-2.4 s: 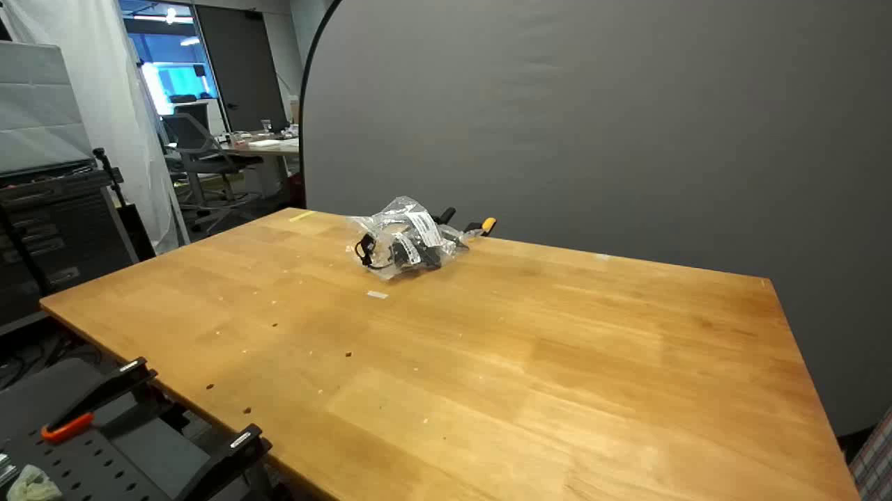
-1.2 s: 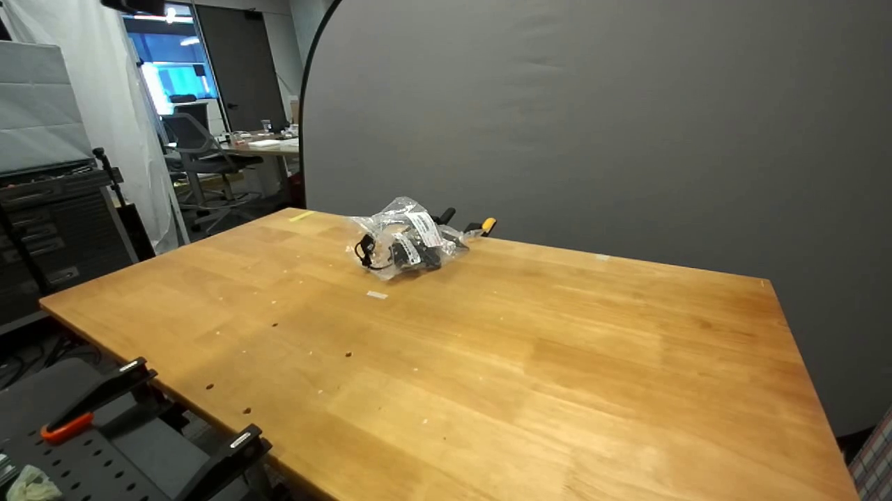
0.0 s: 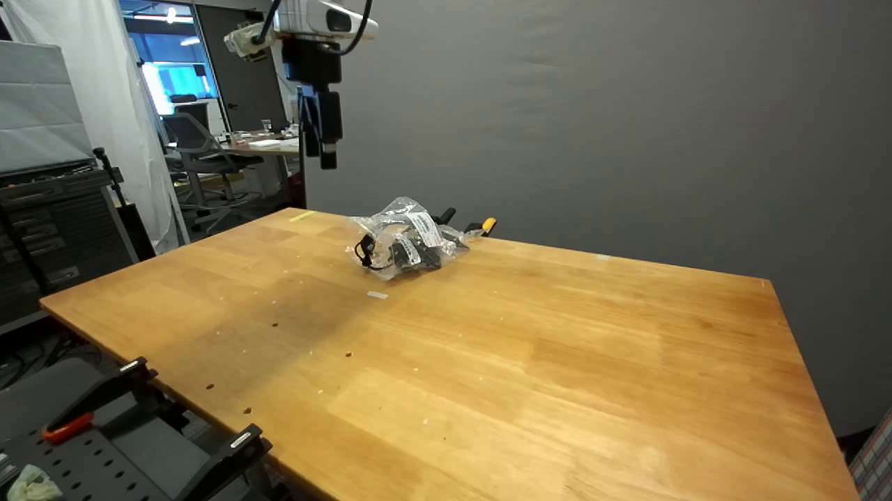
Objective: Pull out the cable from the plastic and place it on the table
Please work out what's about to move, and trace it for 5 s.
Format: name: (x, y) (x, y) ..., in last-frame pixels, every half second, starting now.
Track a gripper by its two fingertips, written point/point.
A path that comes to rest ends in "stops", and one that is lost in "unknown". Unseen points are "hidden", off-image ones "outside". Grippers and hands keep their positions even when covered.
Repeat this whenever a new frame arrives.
black cable with brackets: (404, 249) (404, 249) (404, 249) (404, 249) (404, 249) (404, 249) (404, 248) (402, 247) (388, 241) (349, 215) (309, 190)
gripper: (331, 168)/(315, 157) (326, 203)/(317, 189) (318, 233)/(309, 218) (336, 255)/(323, 239) (368, 256)/(353, 239) (384, 245)/(368, 232) (392, 239)/(384, 233) (390, 231)/(388, 231) (377, 236)/(376, 236) (328, 193)/(327, 193) (268, 117)/(269, 118)

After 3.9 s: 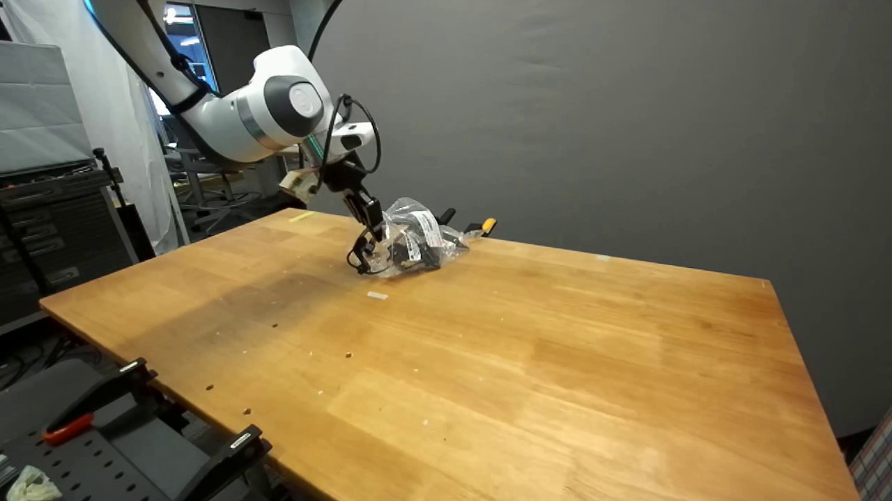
black cable with brackets: (399, 248) (359, 222) (320, 196) (282, 172) (267, 168) (252, 164) (249, 167) (245, 157) (233, 139) (239, 152) (245, 165)
clear plastic bag: (411, 238) (407, 241) (404, 244) (400, 246) (397, 242) (395, 238) (393, 235) (394, 234) (394, 235) stops
gripper: (383, 238)/(382, 238) (343, 208)/(342, 208) (287, 138)/(287, 139) (203, 62)/(205, 64) (171, 40)/(172, 42) (149, 33)/(151, 34) (171, 43)/(173, 45) (183, 35)/(185, 36) outside (146, 33)/(147, 33) (195, 53)/(196, 53)

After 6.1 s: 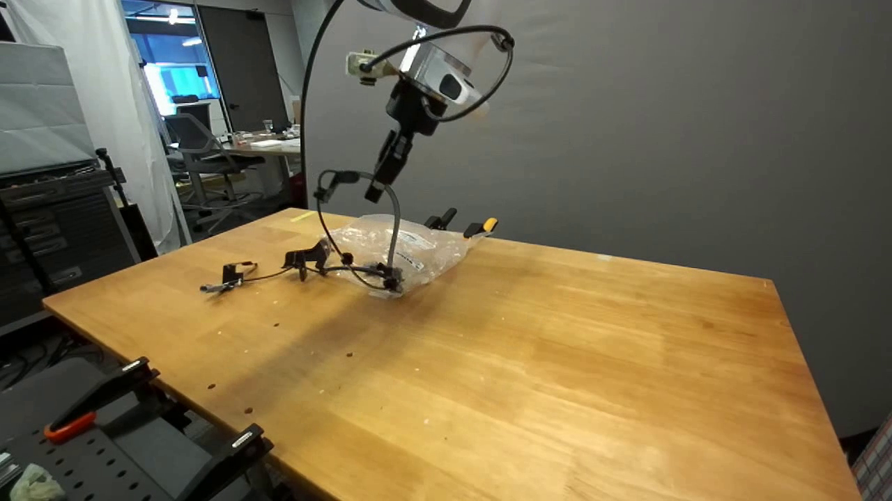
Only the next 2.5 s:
black cable with brackets: (332, 253) (365, 270) (390, 277) (398, 280) (378, 290) (359, 300)
clear plastic bag: (400, 252) (404, 255) (415, 256) stops
gripper: (372, 203)/(372, 202) (448, 254)/(447, 253) (515, 280)/(505, 278) (525, 201)/(501, 211) (444, 140)/(427, 145) (406, 132)/(392, 127)

